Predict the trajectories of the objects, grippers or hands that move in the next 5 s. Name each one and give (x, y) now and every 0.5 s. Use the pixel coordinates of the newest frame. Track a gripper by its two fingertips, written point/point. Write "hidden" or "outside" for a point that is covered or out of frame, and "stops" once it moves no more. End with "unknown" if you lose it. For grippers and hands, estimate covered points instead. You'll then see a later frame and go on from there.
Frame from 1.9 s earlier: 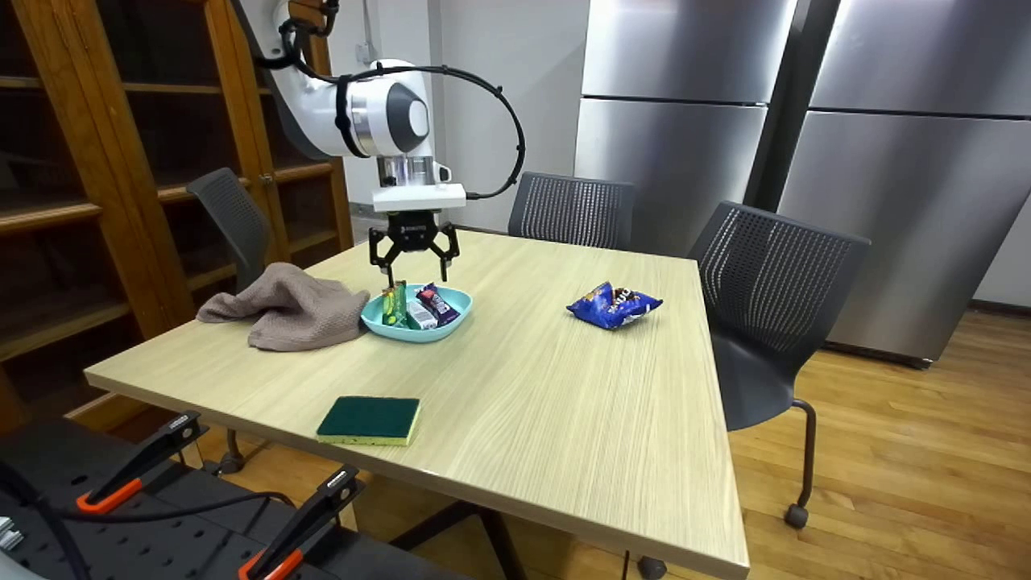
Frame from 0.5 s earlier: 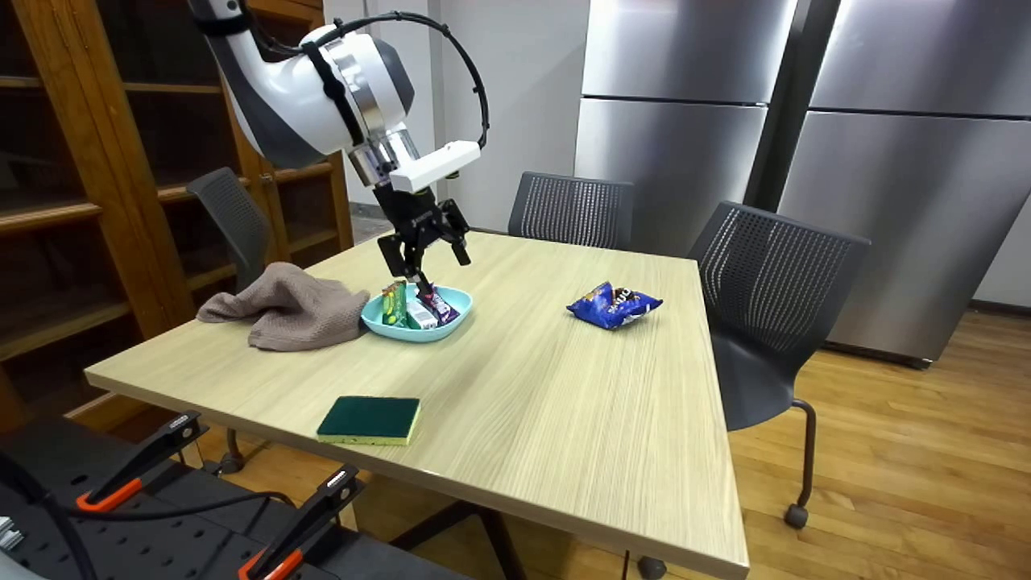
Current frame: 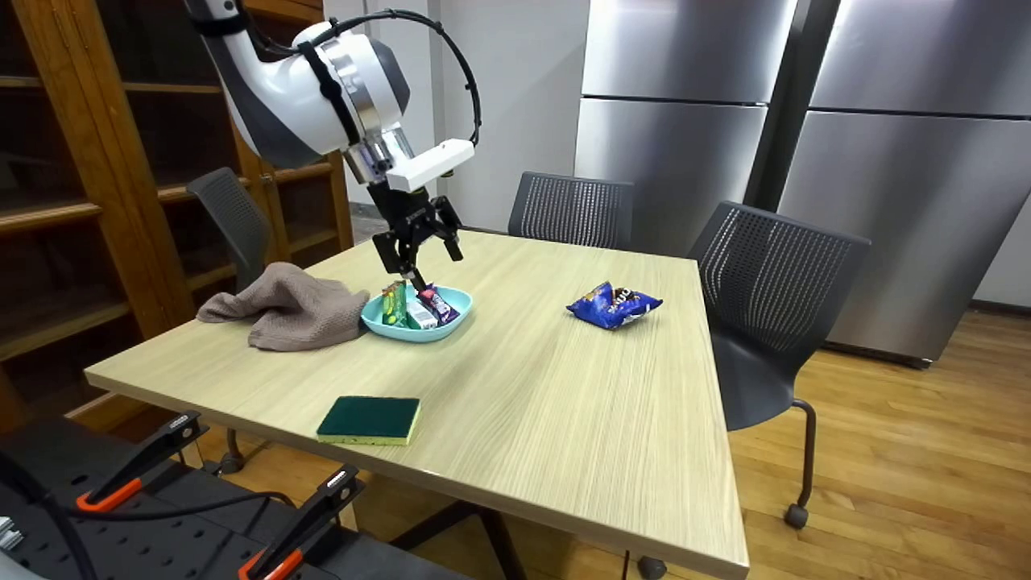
gray-brown towel: (292, 308) (292, 308) (292, 308) (292, 308) (292, 308) (292, 308) (292, 307) (292, 306) (290, 305) (297, 302) (311, 299)
gripper: (456, 261)/(425, 289) (404, 248)/(386, 276) (366, 262)/(359, 289) (343, 267)/(338, 293) (354, 275)/(348, 301) (358, 287)/(351, 312) (358, 295)/(353, 313) (356, 305)/(355, 308) (350, 296)/(350, 297) (356, 275)/(356, 276) (371, 254)/(371, 255)

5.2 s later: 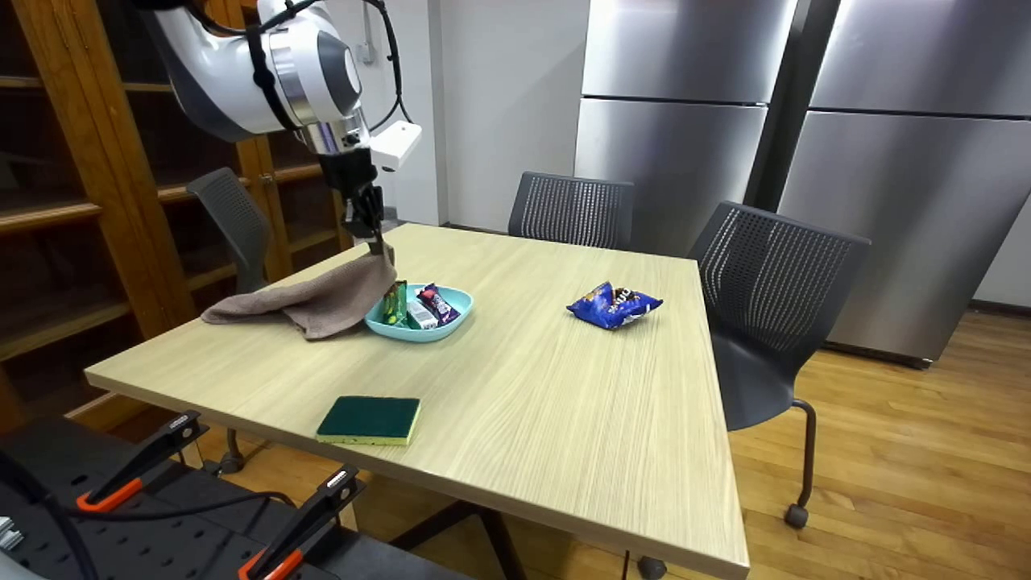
gray-brown towel: (317, 298) (336, 302) (352, 303) (367, 303) (389, 304) (413, 306) (424, 309) (424, 321) stops
gripper: (379, 250)/(379, 251) (408, 255)/(408, 256) (432, 251)/(431, 252) (449, 243)/(448, 244) (476, 239)/(475, 240) (501, 238)/(500, 239) (512, 240)/(511, 241) (515, 243)/(499, 253) (506, 226)/(481, 243) (476, 208)/(448, 231) (458, 215)/(421, 240)

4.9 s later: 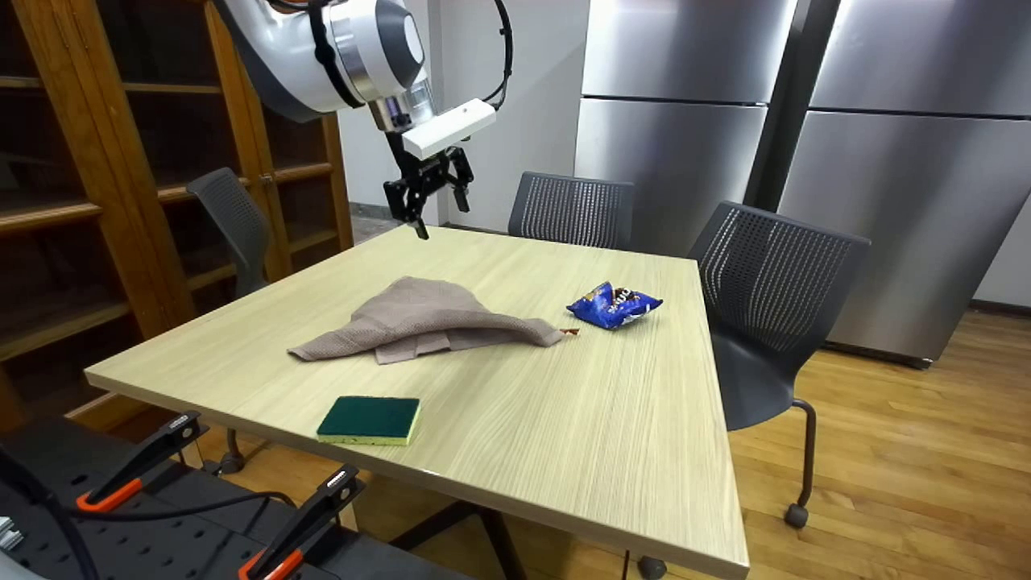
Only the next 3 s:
gripper: (462, 212)/(428, 237) (447, 230)/(404, 255) (420, 250)/(370, 271) (410, 260)/(355, 276) (403, 259)/(347, 273) stops

